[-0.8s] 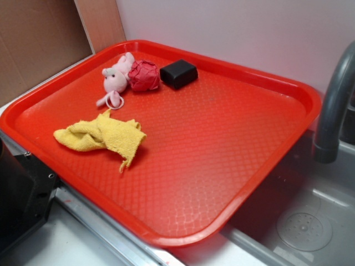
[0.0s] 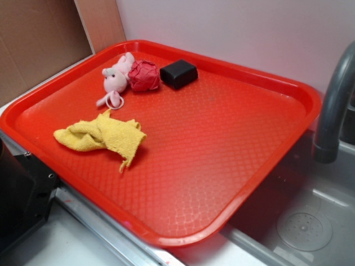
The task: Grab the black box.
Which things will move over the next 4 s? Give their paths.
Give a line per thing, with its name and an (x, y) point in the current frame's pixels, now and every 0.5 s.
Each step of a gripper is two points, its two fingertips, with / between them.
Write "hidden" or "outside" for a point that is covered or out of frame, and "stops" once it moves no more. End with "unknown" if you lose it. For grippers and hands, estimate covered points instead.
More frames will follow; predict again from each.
black box: (179, 74) (179, 74) (179, 74) (179, 74) (179, 74) (179, 74) (179, 75) (161, 59) (134, 39)
red crumpled paper ball: (144, 75) (144, 75) (144, 75) (144, 75) (144, 75) (144, 75) (144, 75) (138, 81) (135, 89)
robot's right gripper: outside (70, 3)/(98, 14) (115, 23)/(140, 34) (152, 42)/(177, 54) (170, 56)/(194, 70) (176, 66)/(198, 80) (176, 69)/(197, 82) (168, 71)/(188, 84) (133, 32)/(159, 44)

